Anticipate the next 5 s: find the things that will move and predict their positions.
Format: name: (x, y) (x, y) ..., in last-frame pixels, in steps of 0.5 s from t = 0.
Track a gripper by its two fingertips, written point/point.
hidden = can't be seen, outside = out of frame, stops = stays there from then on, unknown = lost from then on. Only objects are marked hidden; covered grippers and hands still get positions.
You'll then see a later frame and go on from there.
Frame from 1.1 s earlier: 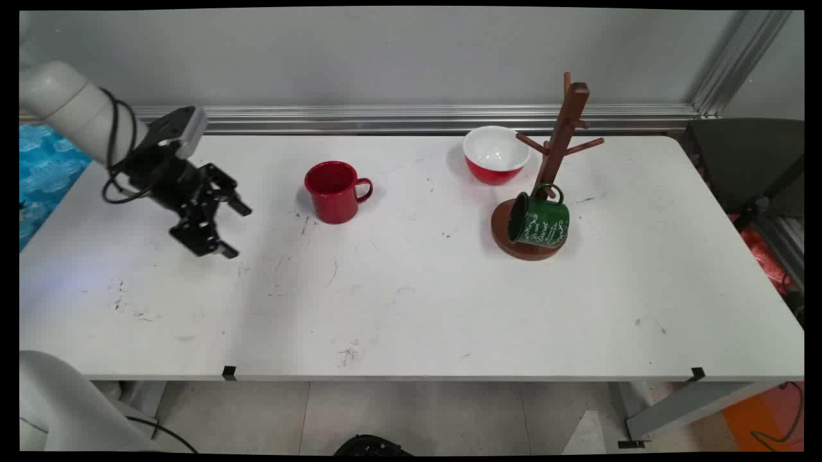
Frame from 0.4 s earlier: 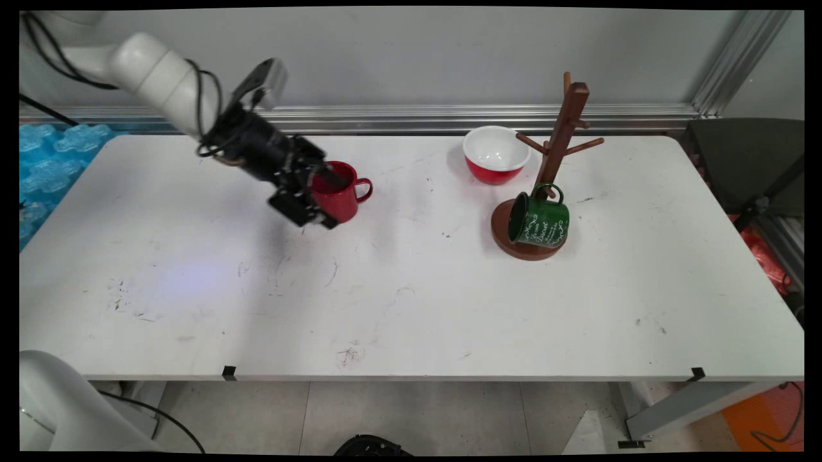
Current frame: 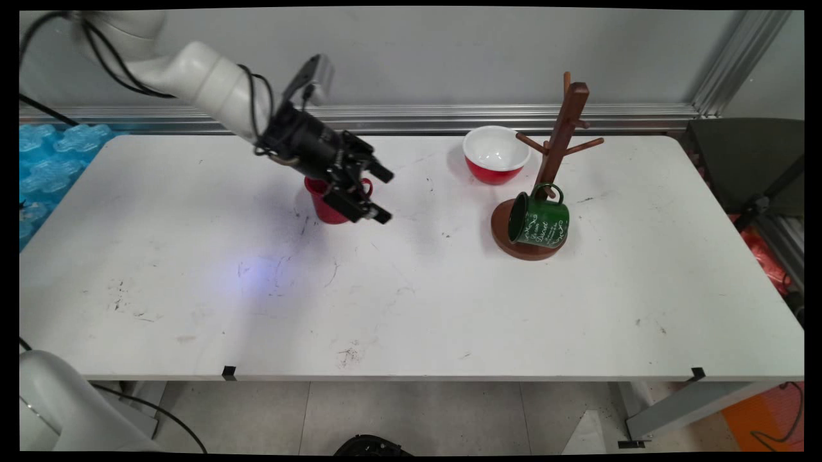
black robot gripper: (388, 218)/(390, 178) (436, 221)/(435, 181) (470, 229)/(466, 189) (492, 239)/(486, 201) (511, 246)/(504, 208) (524, 247)/(516, 210) (532, 245)/(524, 210) (540, 238)/(533, 215) (545, 231)/(540, 223) stops

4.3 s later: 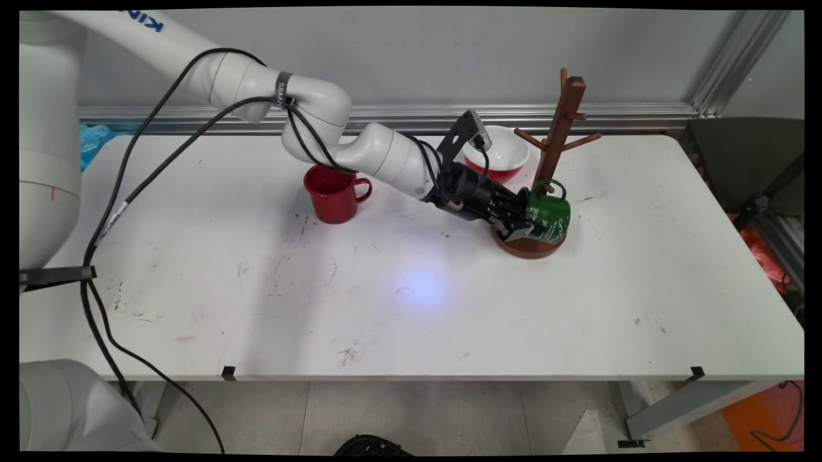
green mug: (541, 216) (541, 215) (541, 215) (540, 214) (521, 219) (471, 218) (433, 221) (394, 227) (358, 233) (336, 229) (327, 226)
black robot gripper: (543, 230)/(539, 222) (542, 230)/(539, 221) (541, 230)/(538, 221) (538, 232)/(536, 222) (519, 236)/(518, 227) (466, 236)/(466, 226) (426, 239)/(428, 228) (385, 245)/(388, 234) (348, 250)/(350, 239) (326, 245)/(329, 236) (317, 243)/(321, 234)

